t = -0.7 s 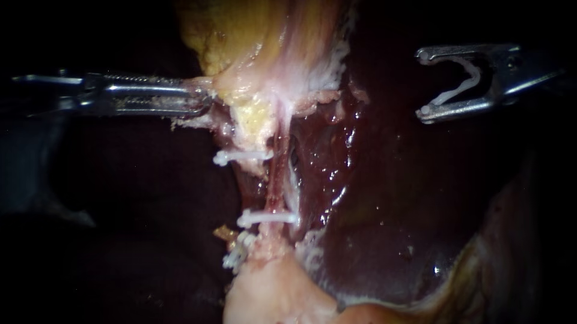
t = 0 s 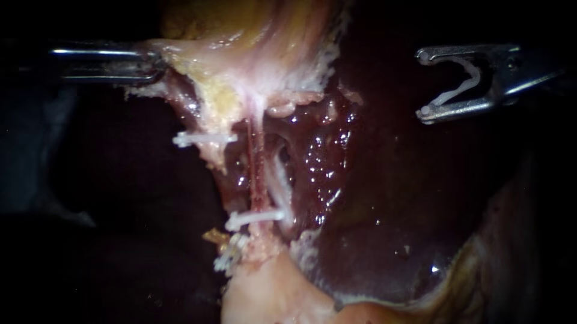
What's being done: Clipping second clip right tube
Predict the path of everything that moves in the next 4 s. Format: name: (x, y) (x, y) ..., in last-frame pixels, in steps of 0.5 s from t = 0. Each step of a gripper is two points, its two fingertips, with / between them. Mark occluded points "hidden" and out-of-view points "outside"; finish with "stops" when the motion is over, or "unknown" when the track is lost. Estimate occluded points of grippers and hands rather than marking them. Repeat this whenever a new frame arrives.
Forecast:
white surgical clip: (455, 82) (408, 122) (360, 163) (309, 187) (270, 201) (252, 218) (240, 238) (241, 235) (238, 229)
thin red tissue tube: (258, 167) (255, 167) (252, 167) (251, 167) (251, 167) (247, 171) (241, 179) (242, 178) (244, 176)
left gripper: (170, 56)/(167, 72) (163, 57)/(160, 73) (157, 57)/(154, 75) stops
right gripper: (417, 55)/(418, 115) (371, 97)/(370, 155) (325, 139)/(322, 195) (280, 165)/(271, 219) (243, 180)/(232, 231) (220, 198)/(213, 249) (203, 218)/(201, 272) (204, 222)/(204, 265) (203, 227)/(203, 240)

